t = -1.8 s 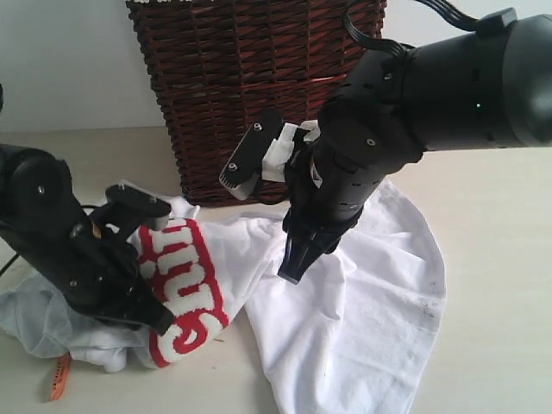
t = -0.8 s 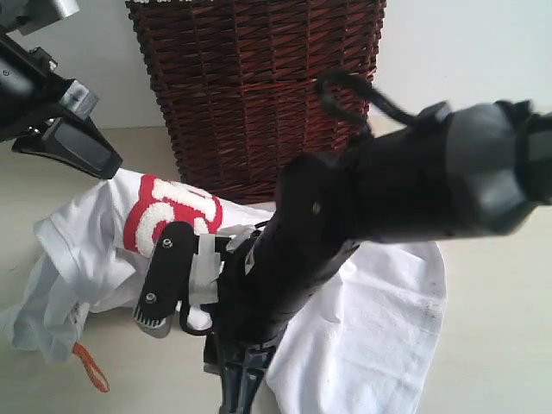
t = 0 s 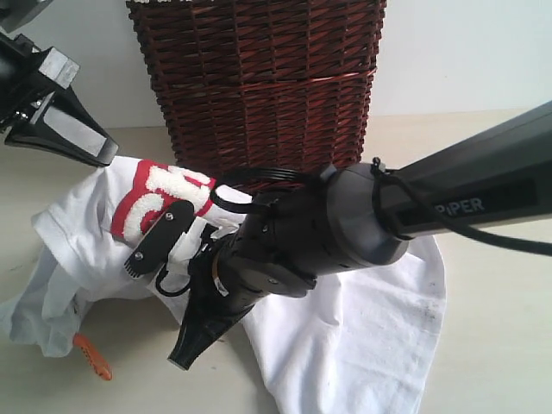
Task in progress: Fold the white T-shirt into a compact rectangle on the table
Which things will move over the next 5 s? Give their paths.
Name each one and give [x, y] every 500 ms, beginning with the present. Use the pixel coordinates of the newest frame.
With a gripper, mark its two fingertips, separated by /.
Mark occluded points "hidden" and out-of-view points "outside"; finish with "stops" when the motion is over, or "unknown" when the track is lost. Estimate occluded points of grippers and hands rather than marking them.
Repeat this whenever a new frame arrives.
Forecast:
white T-shirt with red lettering: [259, 281] [241, 265] [211, 263] [185, 260] [187, 260] [195, 261] [208, 271] [249, 313] [247, 319] [254, 321] [262, 320]
robot's left gripper: [114, 161]/[116, 161] [70, 130]/[71, 129] [7, 178]/[9, 178] outside/[30, 191] [75, 274]/[112, 285] [120, 311]/[160, 318] [150, 329]/[152, 330] outside outside outside [60, 316]/[84, 328]
robot's right gripper: [211, 303]/[212, 302] [281, 300]/[281, 300] [345, 289]/[345, 289] [379, 261]/[379, 261] [381, 247]/[381, 247] [362, 180]/[362, 180] [355, 174]/[355, 174] [355, 174]/[355, 174] [355, 195]/[356, 195] [384, 239]/[384, 239] [407, 266]/[408, 265]

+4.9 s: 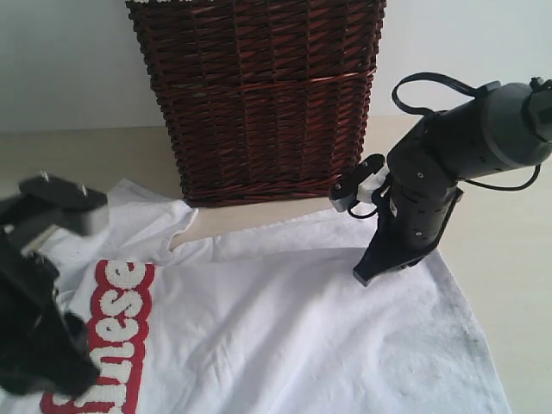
white T-shirt with red lettering: [254, 321] [293, 317] [319, 315] [298, 315] stops
robot's left gripper: [64, 377]/[99, 406] [34, 305]/[44, 307] [81, 303]/[122, 307] [15, 241]/[40, 244] [105, 266]/[126, 265] [73, 410]/outside outside [167, 270]/[217, 298] [27, 399]/[75, 404] outside/[105, 412] [129, 406]/[167, 398]
robot's right gripper: [402, 263]/[403, 263] [458, 253]/[459, 253] [481, 249]/[481, 249] [463, 222]/[463, 222] [462, 212]/[463, 212] [441, 213]/[442, 213] [441, 213]/[441, 213] [441, 217]/[441, 217] [437, 217]/[437, 217] [423, 216]/[423, 216] [423, 215]/[423, 215]

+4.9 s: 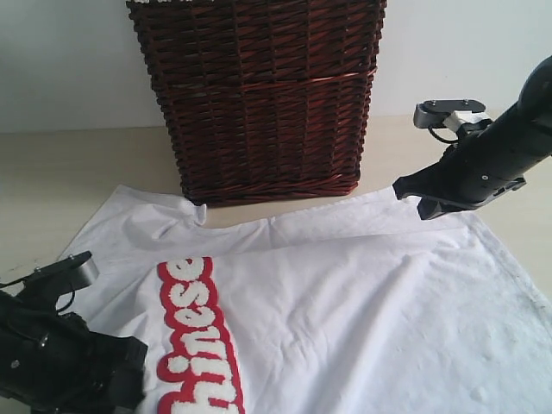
white T-shirt with red lettering: [293, 315] [295, 315] [297, 315] [298, 315] [298, 315] [292, 317] [266, 326] [259, 328] stops
robot's left gripper: [119, 406]/[159, 399] [193, 348]/[195, 347] [156, 303]/[193, 304] [74, 293]/[104, 332] [109, 376]/outside [110, 386]/[105, 401] outside [2, 271]/outside outside outside outside
robot's right gripper: [423, 214]/[423, 214] [423, 216]/[423, 216] [422, 219]/[422, 219] [420, 220]/[421, 220] [419, 220]/[419, 220] [419, 218]/[419, 218] [415, 217]/[415, 217] [414, 217]/[414, 217] [401, 213]/[401, 213] [394, 210]/[394, 210] [394, 209]/[394, 209]

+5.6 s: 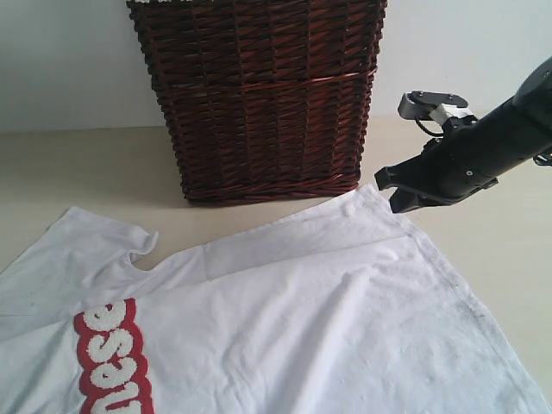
white T-shirt with red lettering: [259, 328] [259, 328] [235, 313] [222, 303] [219, 302] [215, 302] stops
robot's left gripper: outside [18, 255]/[31, 253] [84, 224]/[84, 224] [82, 161]/[83, 161] outside outside/[16, 358] outside outside outside/[12, 374] outside [146, 330]/[148, 330]
robot's right gripper: [395, 206]/[395, 206] [395, 211]/[395, 211] [398, 207]/[398, 207] [399, 204]/[399, 204] [381, 183]/[394, 182] [361, 178]/[376, 180] [317, 165]/[329, 169] [268, 193]/[285, 186] [256, 184]/[273, 180] stops

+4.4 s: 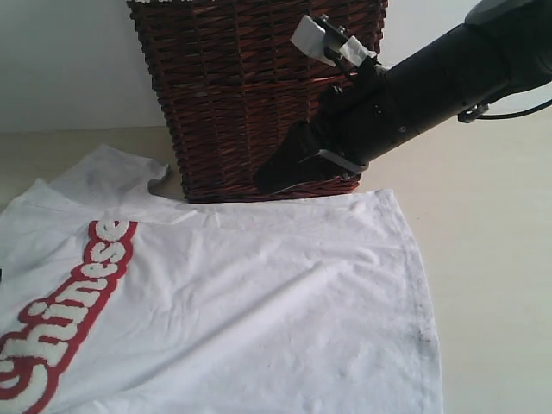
robot's left gripper: outside [115, 308]/[117, 307] [124, 302]/[189, 309] outside/[76, 317] [27, 409]/[108, 409] [40, 352]/[51, 352] [143, 381]/outside [14, 316]/[118, 352] outside outside outside
robot's right gripper: [254, 184]/[271, 180] [254, 184]/[271, 180] [254, 184]/[271, 180] [254, 184]/[271, 180] [254, 185]/[271, 181] [254, 184]/[272, 179] [256, 184]/[273, 179] [256, 181]/[273, 175] [168, 286]/[187, 253] [80, 343]/[112, 276] [158, 286]/[159, 283]

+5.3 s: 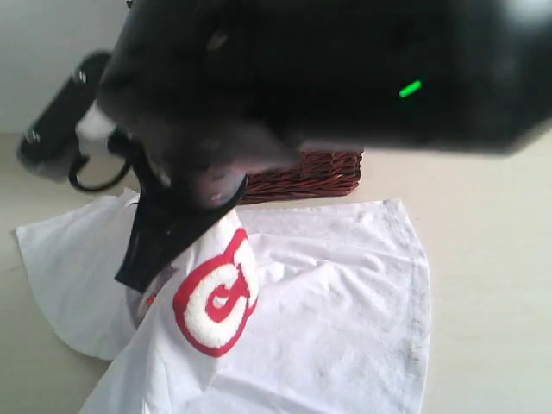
white T-shirt with red lettering: [237, 306] [211, 237] [129, 211] [334, 298] [392, 322] [397, 323] [379, 293] [371, 194] [467, 282] [481, 301] [474, 310]
robot's right gripper: [194, 208]/[195, 205] outside outside [400, 194]/[407, 187] [475, 228]/[508, 201] [410, 338]/[424, 295] [390, 118]/[392, 116] outside outside [445, 178]/[487, 154] [494, 327]/[527, 296]

